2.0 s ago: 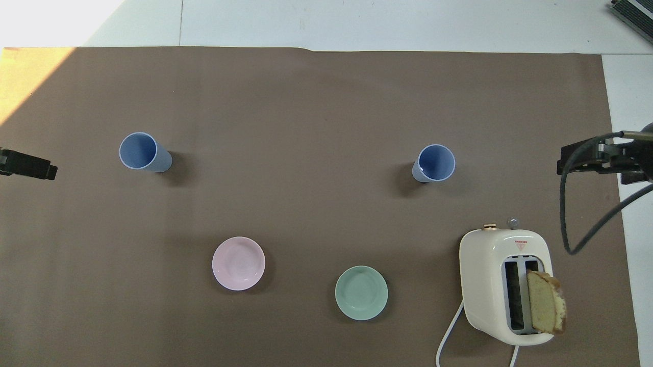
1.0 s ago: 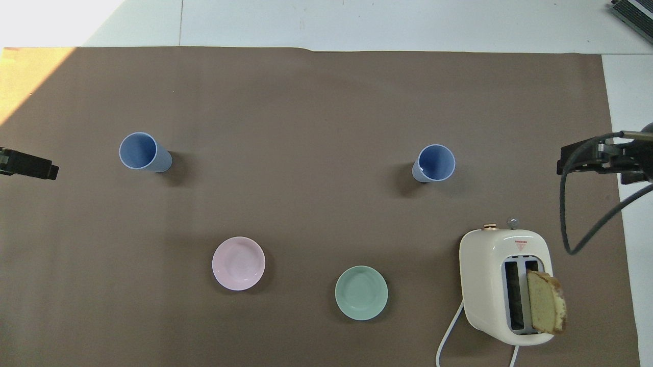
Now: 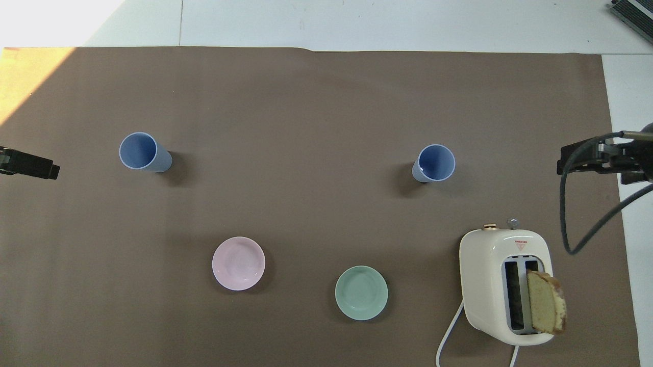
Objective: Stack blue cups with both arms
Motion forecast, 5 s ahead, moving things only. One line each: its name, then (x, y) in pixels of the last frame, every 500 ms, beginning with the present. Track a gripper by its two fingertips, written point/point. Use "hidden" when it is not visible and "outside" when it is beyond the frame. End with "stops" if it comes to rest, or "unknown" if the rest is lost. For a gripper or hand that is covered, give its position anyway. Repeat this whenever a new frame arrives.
robot's left gripper: (51, 171)/outside (51, 171)/outside (51, 171)/outside (51, 170)/outside (51, 170)/outside (54, 164)/outside (73, 142)/(21, 133) (101, 125)/(55, 117) (128, 127)/(85, 119) (137, 142)/(98, 134) (140, 155)/(102, 148)

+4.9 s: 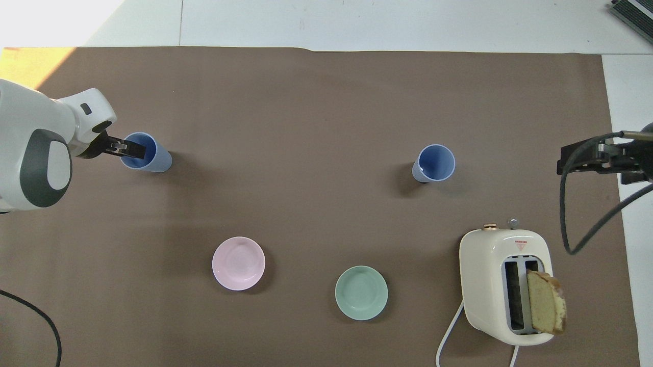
blue cup: (145, 153) (145, 153) (146, 159) (155, 159) (207, 160) (271, 179) (304, 198) (314, 202) stops
robot's left gripper: (139, 153)/(101, 146) (141, 158)/(111, 153) (133, 158)/(126, 156) (138, 156)/(136, 156) (196, 157)/(194, 157) (256, 175)/(254, 175) (295, 195)/(293, 195) (302, 204)/(295, 203) (302, 198)/(264, 197) (217, 174)/(174, 172) (116, 151)/(66, 146)
robot's right gripper: (623, 176)/(562, 168) (623, 176)/(562, 168) (623, 176)/(562, 168) (623, 176)/(562, 168) (623, 176)/(562, 168) (623, 176)/(562, 168) (623, 177)/(562, 168) (622, 177)/(561, 168) (622, 177)/(561, 168) (609, 179)/(551, 171) (540, 182)/(493, 176)

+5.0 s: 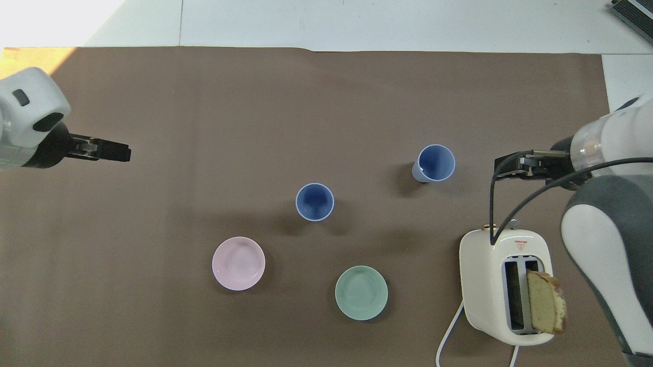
blue cup: (434, 164) (434, 164) (434, 164) (436, 167) (435, 167) (425, 161) (348, 173) (304, 197) (308, 201) (313, 204) (318, 198)
robot's left gripper: (123, 153)/(75, 148) (61, 151)/(4, 147) (63, 160)/(7, 157) stops
robot's right gripper: (547, 182)/(498, 176) (493, 185)/(454, 180) (477, 183)/(440, 179) (465, 183)/(430, 179) (452, 179)/(437, 177) (452, 165)/(450, 165) (370, 180)/(368, 179) (319, 208)/(317, 207) (330, 206)/(328, 206) (334, 210)/(332, 210) (339, 204)/(337, 203)

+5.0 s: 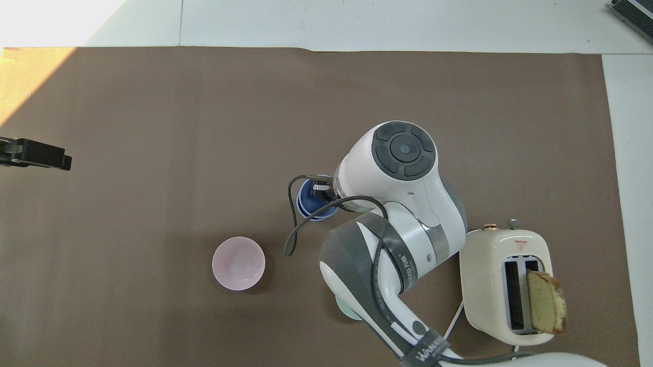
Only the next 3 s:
robot's right gripper: (339, 203)/(337, 203) (353, 206)/(322, 200) (408, 184)/(362, 175) (540, 166)/(487, 160) (604, 172)/(545, 174) (574, 175)/(518, 177) (579, 176)/(523, 178)

